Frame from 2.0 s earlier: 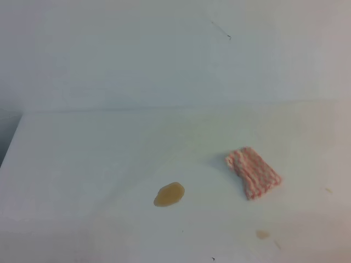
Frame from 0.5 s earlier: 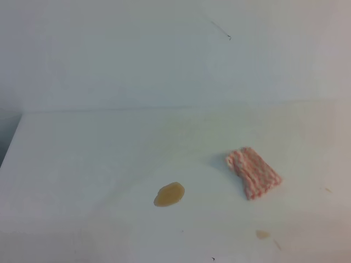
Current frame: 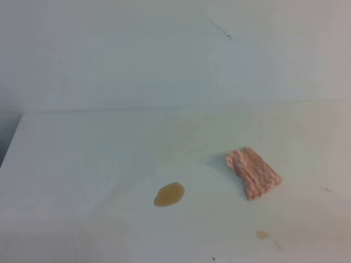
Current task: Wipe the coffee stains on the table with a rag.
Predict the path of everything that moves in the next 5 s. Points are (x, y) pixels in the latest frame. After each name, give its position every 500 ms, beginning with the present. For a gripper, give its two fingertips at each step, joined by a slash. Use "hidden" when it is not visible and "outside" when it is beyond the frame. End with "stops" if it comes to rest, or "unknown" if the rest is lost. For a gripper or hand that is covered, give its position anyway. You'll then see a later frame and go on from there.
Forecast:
pink and white striped rag: (254, 173) (254, 173) (254, 173) (254, 173) (254, 173) (254, 173) (254, 173) (254, 173) (254, 173) (231, 167) (181, 153)
robot's right gripper: outside outside outside outside outside outside (320, 94)/(330, 91) (266, 132)/(301, 122) (252, 174)/(284, 163) (262, 187)/(275, 181) (228, 158)/(230, 157)

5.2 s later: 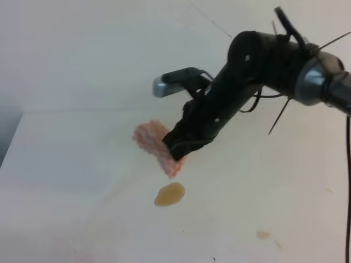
pink and white striped rag: (161, 148) (169, 175) (170, 192) (143, 174) (154, 173) (175, 177) (220, 169) (243, 177) (245, 170) (249, 188) (249, 188)
robot's right gripper: (190, 159)/(192, 158) (167, 211)/(169, 209) (189, 203)/(191, 201) (165, 184)/(168, 182) (158, 189)/(160, 187) (190, 187)/(193, 185) (234, 179)/(237, 178) (259, 182)/(261, 181) (256, 172)/(272, 165) (272, 148)/(290, 139) (337, 100)/(337, 100)

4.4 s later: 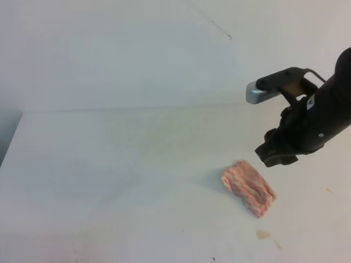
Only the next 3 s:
robot's right gripper: (264, 158)/(286, 147) (325, 104)/(326, 103) (350, 106)/(350, 106) outside outside outside outside

